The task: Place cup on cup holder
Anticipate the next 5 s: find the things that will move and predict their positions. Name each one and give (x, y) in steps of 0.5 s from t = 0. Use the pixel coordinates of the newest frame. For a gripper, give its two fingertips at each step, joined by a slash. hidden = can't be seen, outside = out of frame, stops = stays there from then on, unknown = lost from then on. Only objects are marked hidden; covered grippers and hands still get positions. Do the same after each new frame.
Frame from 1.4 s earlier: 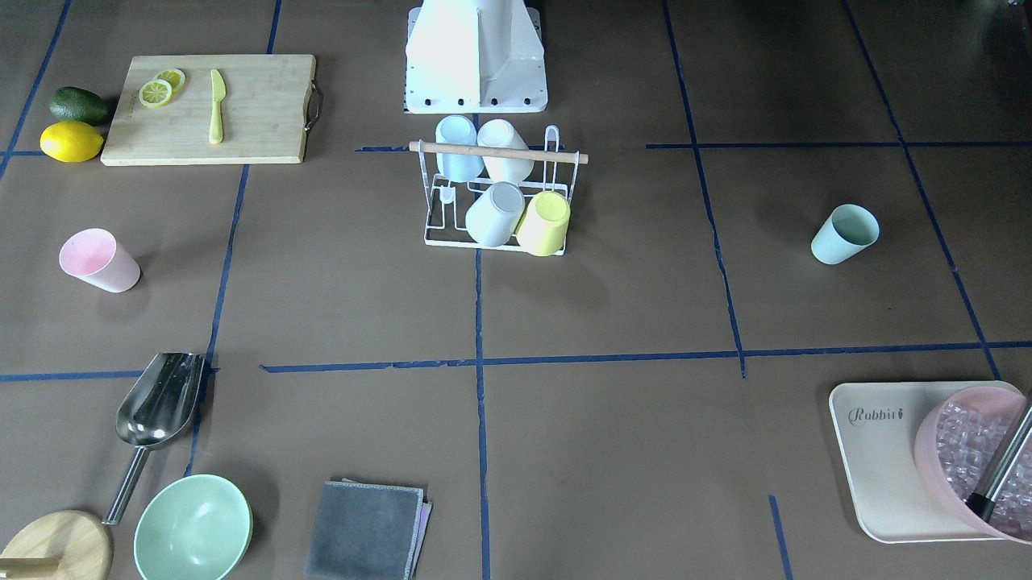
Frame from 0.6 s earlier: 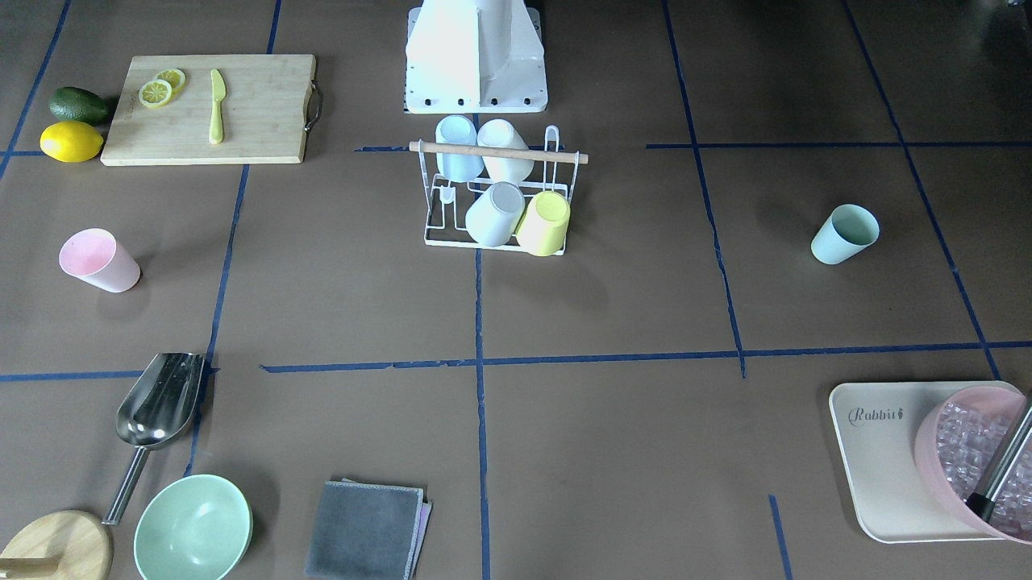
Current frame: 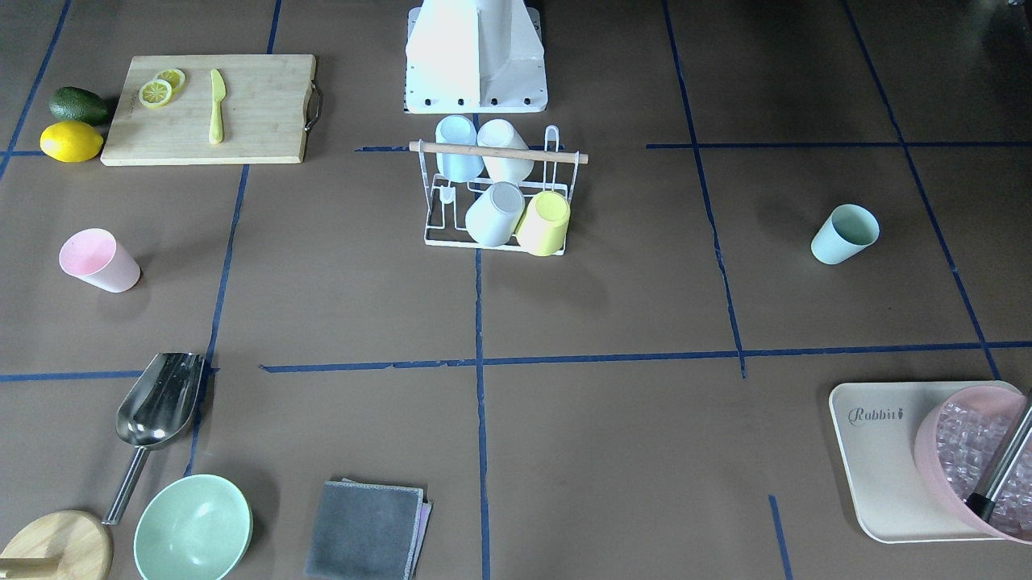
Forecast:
robot's left gripper: outside outside outside outside/(966, 230) (963, 267)/(901, 255) (936, 274)/(875, 262) (898, 264)/(840, 252) (896, 250)/(839, 243) (896, 254)/(838, 250) (892, 257)/(835, 254) (883, 253)/(828, 250)
robot's right gripper: outside outside outside (15, 292)/outside (60, 313)/outside (100, 303)/(36, 307) (117, 291)/(55, 294) (128, 281)/(68, 284) (136, 274)/(78, 277) (142, 267)/(86, 272) (137, 264)/(96, 268)

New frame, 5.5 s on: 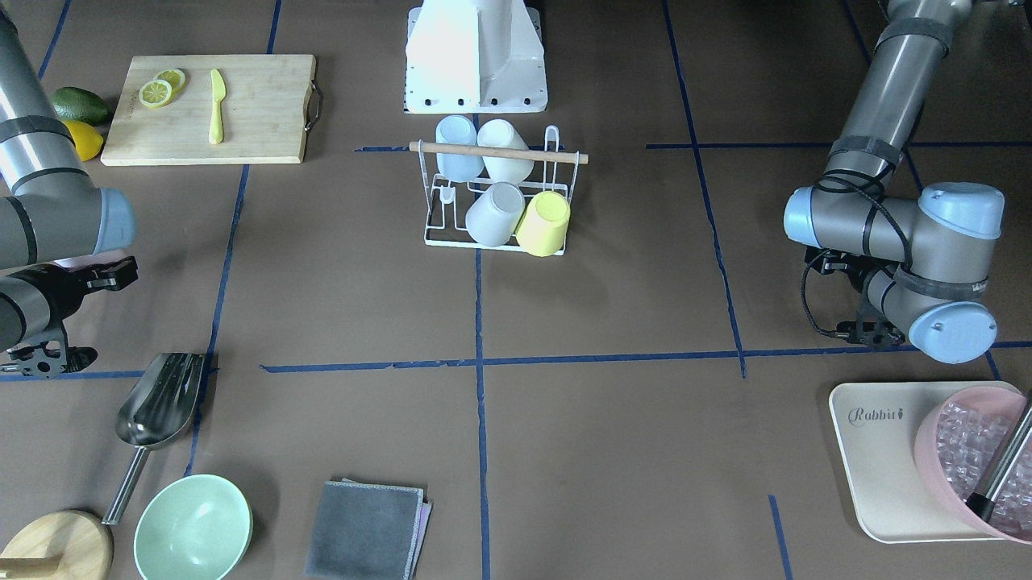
pink cup: (100, 261) (85, 260) (101, 266) (140, 276) (178, 287) (196, 303) (224, 304) (273, 285) (330, 259) (377, 226) (421, 190)
mint green cup: hidden hidden hidden hidden (840, 241) (821, 258) (789, 277) (748, 257) (705, 224) (650, 169) (591, 108)
robot's left gripper: (867, 245)/(814, 243) (860, 235)/(808, 232) (860, 233)/(809, 230) (852, 229)/(814, 228) (853, 238)/(813, 232) (835, 265)/(794, 245) (799, 296)/(761, 266) (762, 280)/(726, 243) (716, 259)/(679, 218) (646, 211)/(613, 174) (571, 137)/(545, 101)
robot's right gripper: (133, 263)/(91, 267) (119, 271)/(74, 280) (140, 276)/(93, 291) (171, 282)/(127, 308) (214, 284)/(178, 319) (236, 291)/(205, 333) (264, 294)/(238, 341) (294, 289)/(268, 340) (367, 255)/(340, 306) (435, 192)/(411, 245) (476, 151)/(457, 202)

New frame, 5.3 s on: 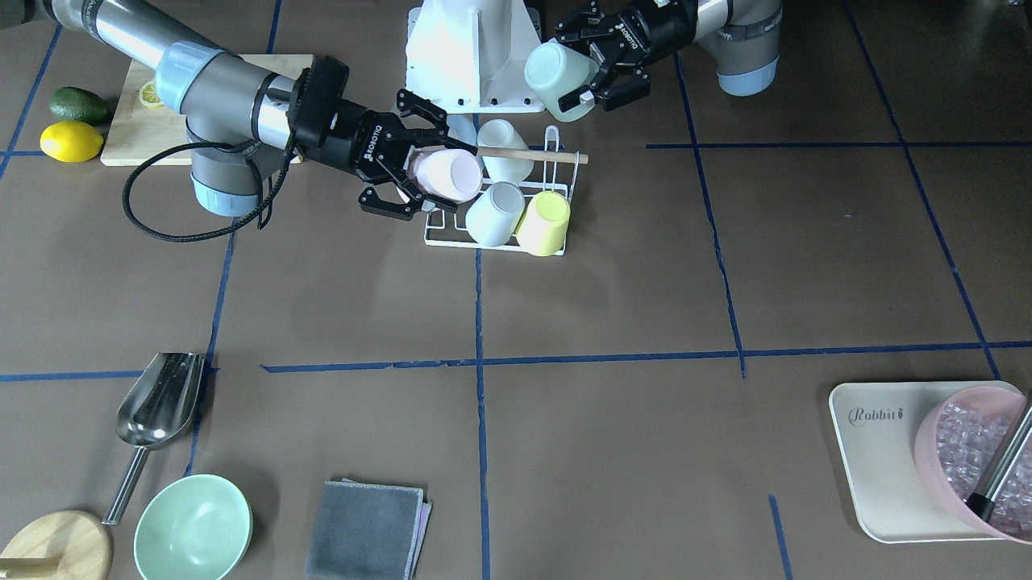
pink cup: (443, 172) (460, 175) (471, 177) (467, 177) (462, 177) (457, 184) (451, 199) (447, 211) stops
mint green cup: (561, 77) (571, 96) (575, 110) (568, 112) (560, 113) (556, 121) (554, 136) (553, 148) stops
robot's left gripper: (558, 109)/(534, 73) (574, 120)/(553, 88) (564, 131)/(544, 100) (550, 134)/(531, 102) (551, 133)/(532, 101) (552, 139)/(533, 108) (554, 142)/(535, 111) (565, 144)/(538, 101) (572, 135)/(542, 90) (598, 139)/(556, 94) (656, 242)/(602, 196)
robot's right gripper: (480, 157)/(463, 207) (495, 167)/(480, 214) (507, 161)/(493, 206) (503, 161)/(491, 205) (494, 163)/(482, 207) (489, 162)/(476, 206) (482, 154)/(465, 214) (480, 161)/(461, 222) (485, 190)/(458, 252) (478, 227)/(441, 287) (443, 273)/(395, 327)

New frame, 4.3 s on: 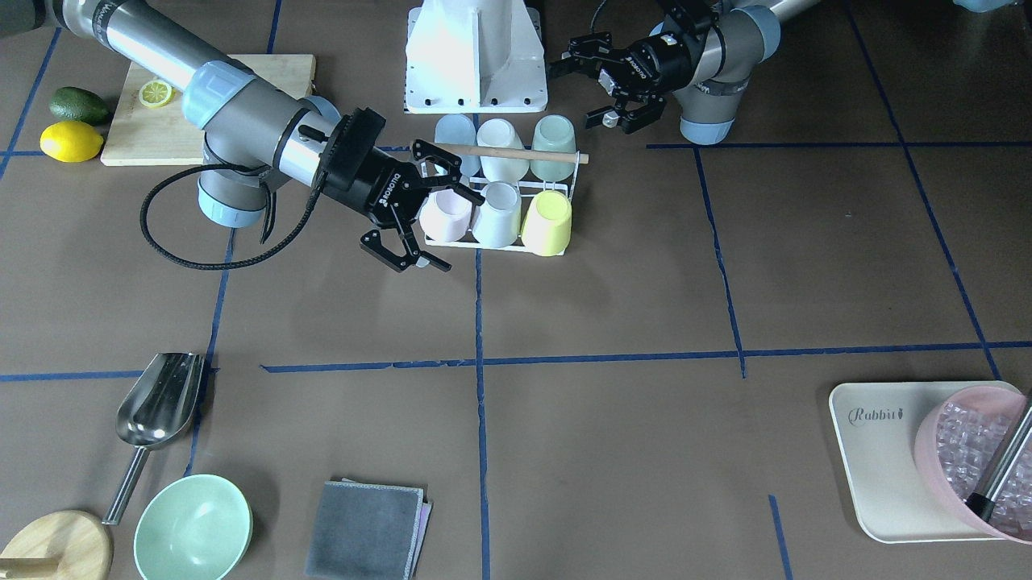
robot's left gripper: (582, 123)/(547, 78) (631, 194)/(581, 149) (675, 274)/(621, 228) (729, 299)/(674, 258) (777, 276)/(718, 244) (843, 271)/(785, 241) (954, 250)/(893, 230) outside/(1001, 210) outside outside outside
robot's right gripper: (485, 208)/(453, 270) (464, 249)/(422, 307) (418, 293)/(365, 341) (366, 312)/(308, 350) (310, 313)/(248, 350) (230, 316)/(162, 345) (122, 305)/(53, 324) outside outside outside outside

